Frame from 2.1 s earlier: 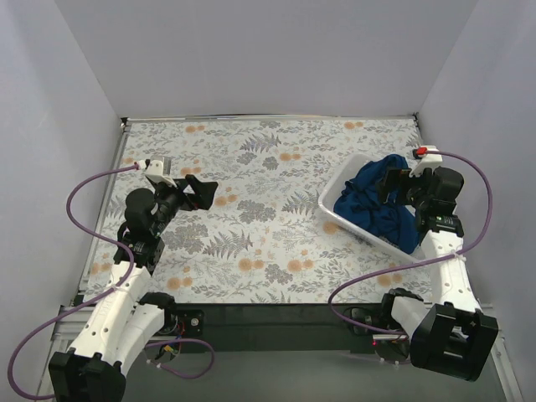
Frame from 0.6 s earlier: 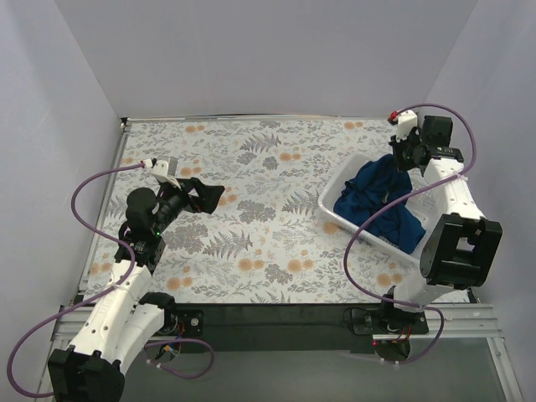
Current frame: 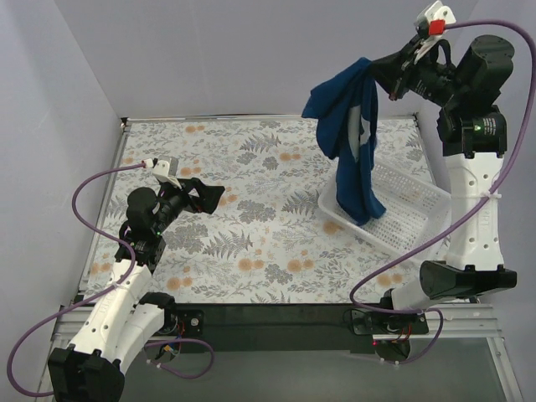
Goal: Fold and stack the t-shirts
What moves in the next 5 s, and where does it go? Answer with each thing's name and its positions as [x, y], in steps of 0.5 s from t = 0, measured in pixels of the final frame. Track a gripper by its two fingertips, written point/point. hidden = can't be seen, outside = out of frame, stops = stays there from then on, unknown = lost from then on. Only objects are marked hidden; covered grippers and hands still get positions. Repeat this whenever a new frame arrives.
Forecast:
blue Mickey Mouse t-shirt: [348, 134] [312, 151] [286, 174] [281, 188] [276, 202] stops
white plastic basket: [385, 208] [385, 208] [385, 208] [385, 208] [385, 208] [390, 194] [395, 178] [401, 163] [407, 151] stops
robot's left gripper: [197, 180]/[224, 186] [185, 179]/[214, 184] [177, 178]/[208, 181] [174, 177]/[205, 180] [193, 184]/[221, 190] [197, 184]/[224, 192] [199, 185]/[225, 194] [200, 185]/[226, 194] [202, 187]/[228, 195] [224, 193]/[245, 202] [248, 192]/[265, 193]
robot's right gripper: [363, 64]/[365, 63] [324, 52]/[325, 51] [268, 92]/[268, 90] [260, 155]/[264, 146] [339, 193]/[359, 170] [348, 227]/[361, 208] [358, 221]/[360, 217] [349, 153]/[353, 151] [362, 142]/[371, 140] [341, 141]/[366, 123] [321, 217]/[332, 192]

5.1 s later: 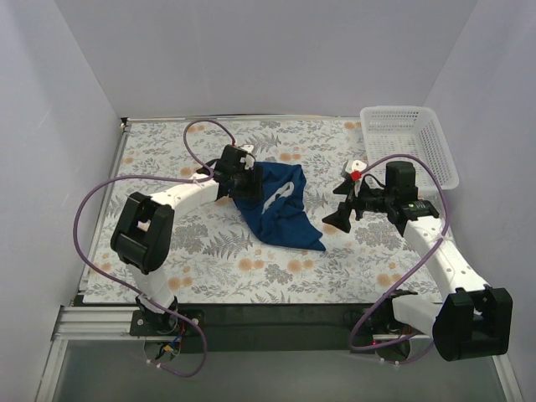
blue Mickey Mouse t-shirt: [276, 205] [277, 208] [254, 218] [255, 223] [259, 219] [279, 208] [279, 224] [279, 240] stops
robot's left gripper: [249, 195]/[263, 196] [256, 184]/[258, 184] [236, 191]/[239, 192] [226, 226]/[228, 225] [221, 229]/[223, 228] [216, 212]/[219, 211] [227, 242]/[235, 240] [226, 237]/[246, 232] [228, 238]/[242, 235] [235, 235]/[238, 235] [229, 235]/[240, 234]
robot's right gripper: [322, 218]/[333, 192] [323, 215]/[334, 191] [310, 222]/[318, 204] [290, 197]/[298, 185] [280, 195]/[281, 194] [335, 169]/[336, 168] [350, 242]/[351, 241] [348, 254]/[348, 253] [346, 251]/[346, 250] stops

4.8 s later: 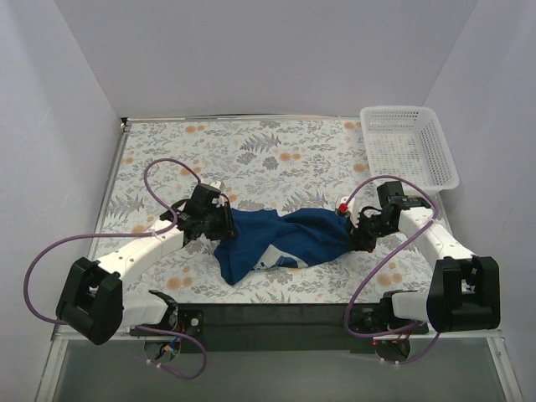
blue Mickey Mouse t-shirt: [279, 240] [279, 240] [279, 240] [279, 240] [279, 234] [282, 200] [281, 168] [272, 203] [256, 223] [253, 211] [250, 199]
robot's left gripper: [231, 235]/[239, 234] [231, 237]/[238, 236] [226, 233]/[240, 231] [226, 222]/[241, 220] [234, 219]/[237, 219] [217, 180]/[220, 180] [135, 137]/[137, 138] [153, 108]/[156, 107] [181, 160]/[183, 158] [182, 141]/[184, 139] [92, 113]/[96, 113]
robot's right gripper: [345, 249]/[346, 248] [345, 249]/[346, 247] [345, 248]/[346, 247] [345, 248]/[345, 247] [344, 249]/[345, 248] [349, 187]/[350, 185] [390, 105]/[392, 102] [365, 122]/[366, 120] [303, 160]/[304, 159] [307, 141]/[307, 140] [351, 102]/[353, 99]

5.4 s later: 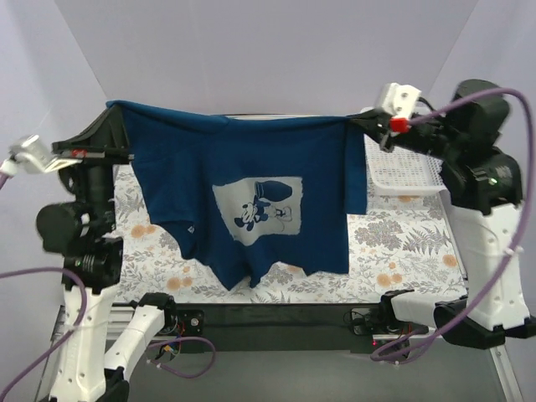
blue Mickey Mouse t-shirt: [247, 189] [259, 216] [261, 215] [261, 215] [261, 215] [266, 217] [275, 221] [277, 227] [276, 230] stops
robot's left gripper: [115, 101]/[118, 100] [193, 152]/[195, 151] [180, 134]/[201, 124] [210, 228]/[225, 212] [216, 266]/[232, 254] [216, 287]/[220, 284] [214, 275]/[217, 273] [207, 275]/[210, 273] [211, 231]/[235, 217] [208, 203]/[236, 195] [208, 202]/[235, 195]
robot's right gripper: [343, 117]/[344, 115] [304, 138]/[307, 134] [316, 142]/[330, 124] [333, 237]/[342, 222] [339, 239]/[350, 225] [345, 240]/[350, 234] [368, 246]/[368, 244] [374, 264]/[378, 251] [347, 214]/[355, 205] [344, 203]/[353, 199] [347, 205]/[351, 204]

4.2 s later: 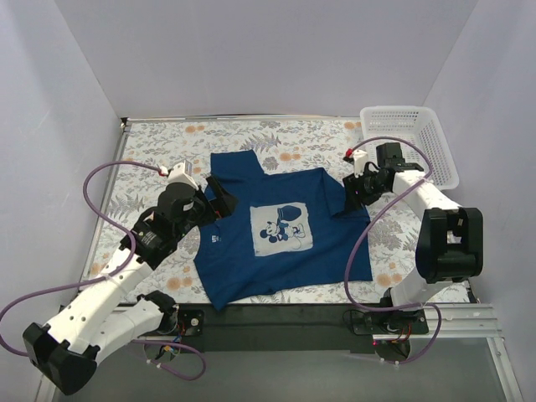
blue Mickey Mouse t-shirt: [276, 231] [276, 231] [276, 231] [276, 231] [276, 231] [276, 231] [273, 224] [254, 180] [256, 159] [272, 202] [254, 235]
robot's left gripper: [209, 208]/[236, 198] [208, 203]/[235, 196] [207, 199]/[234, 191] [200, 169]/[213, 159] [207, 158]/[216, 152] [210, 156]/[216, 153] [214, 156]/[216, 155] [158, 84]/[160, 84] [49, 66]/[54, 66] [76, 56]/[80, 56] [182, 133]/[184, 132]
robot's right gripper: [345, 207]/[355, 202] [345, 205]/[353, 202] [348, 204]/[349, 204] [343, 192]/[344, 191] [340, 193]/[341, 193] [340, 194]/[341, 193] [340, 190]/[341, 190] [354, 116]/[356, 114] [460, 53]/[464, 50] [405, 66]/[408, 63] [335, 153]/[336, 152]

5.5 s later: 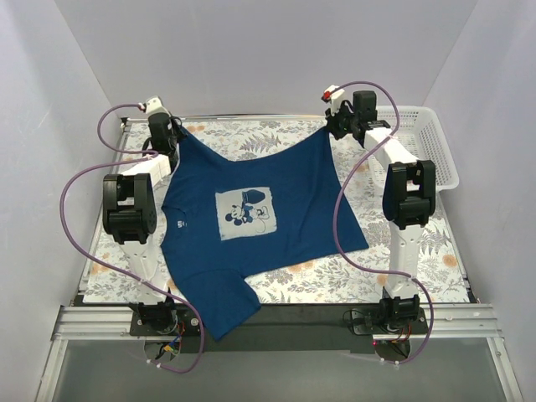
robot's left gripper: [174, 127]/[177, 126] [167, 126]/[169, 125] [164, 123]/[167, 123] [163, 124]/[165, 123] [169, 126]/[171, 126] [167, 135]/[169, 134] [165, 143]/[168, 143] [164, 150]/[166, 150] [166, 156]/[169, 156] [168, 161]/[171, 161] [169, 163]/[171, 163]
robot's right gripper: [327, 128]/[328, 127] [331, 129]/[332, 128] [322, 134]/[323, 133] [328, 132]/[329, 131] [327, 135]/[328, 134] [331, 139]/[331, 138] [333, 140]/[334, 139] [333, 142]/[334, 141] stops

